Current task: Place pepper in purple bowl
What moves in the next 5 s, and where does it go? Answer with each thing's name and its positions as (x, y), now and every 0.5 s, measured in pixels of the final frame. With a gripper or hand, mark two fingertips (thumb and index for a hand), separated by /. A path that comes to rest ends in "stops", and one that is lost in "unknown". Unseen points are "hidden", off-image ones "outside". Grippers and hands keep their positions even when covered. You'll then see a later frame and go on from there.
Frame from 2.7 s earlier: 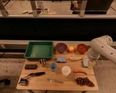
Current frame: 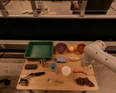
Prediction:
human hand: (75, 7)/(78, 8) (75, 7)/(78, 8) (75, 7)/(77, 8) (75, 7)/(77, 8) (74, 7)/(77, 8) (75, 7)/(77, 8) (75, 7)/(77, 9) (74, 7)/(77, 9) (73, 7)/(75, 9) (73, 7)/(75, 9) (75, 7)/(78, 9)
robot's right gripper: (86, 72)/(80, 58) (83, 73)/(76, 59) (80, 73)/(73, 60) (77, 74)/(70, 61) (72, 76)/(65, 63) (69, 77)/(61, 64) (72, 75)/(65, 61) (79, 73)/(72, 59) (82, 72)/(76, 59) (79, 71)/(72, 60) (79, 72)/(73, 60)

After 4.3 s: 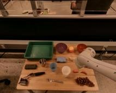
human hand: (72, 7)/(73, 9) (75, 7)/(78, 9) (75, 7)/(77, 9) (75, 7)/(77, 9) (74, 7)/(77, 9) (74, 7)/(77, 8) (74, 7)/(76, 8) (74, 7)/(76, 8) (75, 7)/(78, 8) stops
robot's right gripper: (80, 72)/(73, 60) (79, 71)/(72, 60) (81, 72)/(75, 60) (81, 74)/(75, 62) (82, 75)/(77, 63) (83, 75)/(78, 64) (81, 76)/(76, 65) (81, 77)/(77, 65) (81, 76)/(76, 64) (82, 76)/(78, 64) (82, 72)/(79, 66)

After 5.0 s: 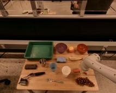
red chili pepper: (80, 71) (80, 71) (79, 71) (80, 69) (80, 66) (80, 63) (80, 60) (80, 59) (79, 57) (79, 55) (79, 54)
robot's right gripper: (82, 72)/(79, 66) (81, 70)/(80, 69) (81, 70)/(80, 69) (80, 68)/(79, 67) (79, 67)/(78, 65) (81, 64)/(80, 62) (82, 61)/(82, 59) (78, 59)/(78, 58) (78, 57)/(78, 56) (79, 55)/(79, 54) (79, 53)/(78, 52)

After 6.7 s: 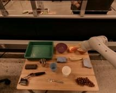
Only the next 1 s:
red chili pepper: (78, 48) (78, 48) (73, 48)
robot's right gripper: (78, 48)/(78, 47) (79, 48)/(79, 47) (72, 49)/(72, 48)

